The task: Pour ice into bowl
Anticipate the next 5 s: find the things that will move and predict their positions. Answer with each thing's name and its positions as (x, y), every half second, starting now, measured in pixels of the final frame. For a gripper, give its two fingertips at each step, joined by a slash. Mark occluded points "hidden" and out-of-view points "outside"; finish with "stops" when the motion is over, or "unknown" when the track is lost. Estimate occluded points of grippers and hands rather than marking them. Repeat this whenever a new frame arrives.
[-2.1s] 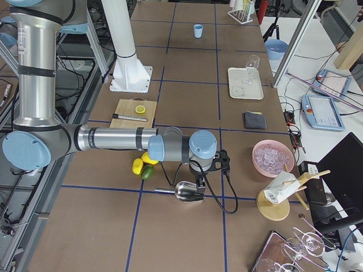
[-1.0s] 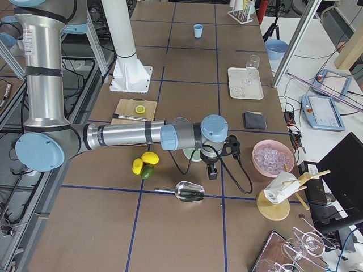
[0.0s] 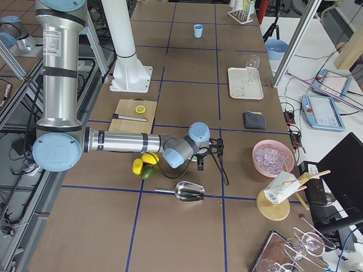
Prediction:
pale green bowl: (195, 151) (195, 150) (195, 150) (198, 137) (208, 104) (205, 86) (201, 70) (198, 63) (196, 62) stops
light blue cup: (198, 31) (198, 31) (198, 31) (198, 31) (198, 31) hidden hidden hidden hidden (201, 28) (203, 24)
robot's left gripper: outside outside outside/(207, 4) (204, 4)/(203, 9) (197, 11)/(196, 17) (193, 20)/(193, 26) (194, 28)/(193, 33) (197, 30)/(198, 35) (199, 31)/(199, 36) (201, 30)/(201, 35) (204, 26)/(203, 30)
robot's right gripper: (201, 151)/(201, 167) (197, 152)/(196, 167) (194, 158)/(194, 161) (195, 149)/(195, 150) (204, 112)/(204, 113) (200, 80)/(200, 80) (196, 71)/(196, 72) (196, 69)/(196, 70) stops

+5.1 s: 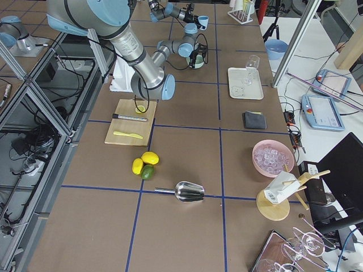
light blue cup: (203, 23) (205, 23) (203, 29) (202, 34) (201, 39) stops
robot's left gripper: (204, 24)/(204, 29) (207, 23)/(206, 30) (210, 26)/(208, 33) (206, 33)/(205, 41) (205, 37)/(203, 46) (205, 36)/(203, 45) (206, 36)/(204, 43) (206, 37)/(204, 43) (206, 37)/(204, 42) (206, 37)/(204, 41) (205, 34)/(203, 39)
robot's right gripper: (194, 67)/(193, 67) (198, 60)/(196, 67) (201, 68)/(198, 78) (201, 73)/(198, 83) stops

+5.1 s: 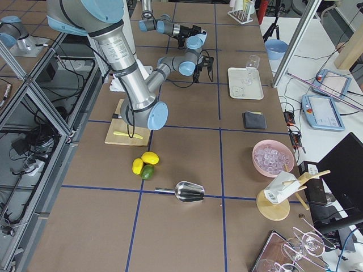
light blue cup: (201, 37) (199, 29) (198, 22) (196, 15) (197, 14) (199, 13) (200, 11) (200, 12) (200, 12) (201, 13) (200, 17)
robot's left gripper: (205, 34)/(202, 40) (203, 31)/(199, 38) (201, 25)/(196, 32) (201, 15)/(197, 22) (200, 13)/(196, 20) (200, 14)/(197, 19) (202, 14)/(200, 18) (202, 14)/(201, 18) stops
robot's right gripper: (200, 71)/(197, 82) (200, 70)/(197, 81) (200, 68)/(197, 79) (197, 65)/(194, 76) (195, 63)/(192, 74) (194, 62)/(192, 73) (194, 58)/(191, 69) (197, 59)/(195, 68) (196, 64)/(195, 72) (195, 69)/(195, 69) (195, 64)/(195, 64)

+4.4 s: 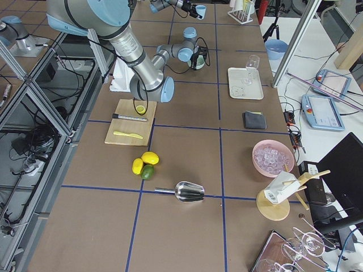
pale green bowl: (196, 61) (196, 59) (197, 57) (197, 58) (198, 61) (199, 66) (196, 74) (189, 88) (185, 105) (185, 120) (187, 134)
light blue cup: (201, 12) (201, 16) (200, 21) (199, 25) (198, 27) (197, 29) stops
robot's left gripper: (202, 14)/(201, 18) (202, 15)/(201, 20) (202, 22)/(201, 26) (201, 26)/(200, 31) (199, 29)/(198, 34) (198, 28)/(197, 35) (198, 22)/(196, 28) (200, 12)/(198, 20) (208, 10)/(206, 18) (216, 5)/(214, 15) (219, 2)/(216, 12)
robot's right gripper: (195, 68)/(195, 70) (195, 65)/(195, 66) (196, 62)/(196, 62) (196, 65)/(196, 65) (197, 68)/(197, 69) (198, 73)/(198, 74) (196, 81)/(195, 81) (189, 94)/(189, 95) (185, 114)/(185, 115) (187, 135)/(187, 136) (190, 155)/(191, 156)

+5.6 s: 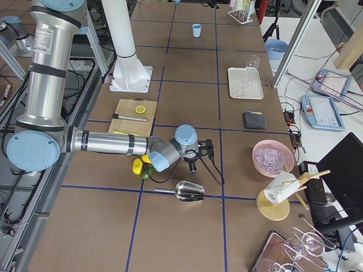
robot's left gripper: outside/(217, 9) outside/(219, 2) outside outside outside stops
robot's right gripper: (192, 157)/(194, 171) (197, 156)/(201, 173) (198, 152)/(203, 171) (200, 154)/(204, 174) (201, 156)/(205, 175) (198, 162)/(201, 181) (198, 167)/(200, 187) (199, 170)/(201, 191) (203, 172)/(204, 193) stops

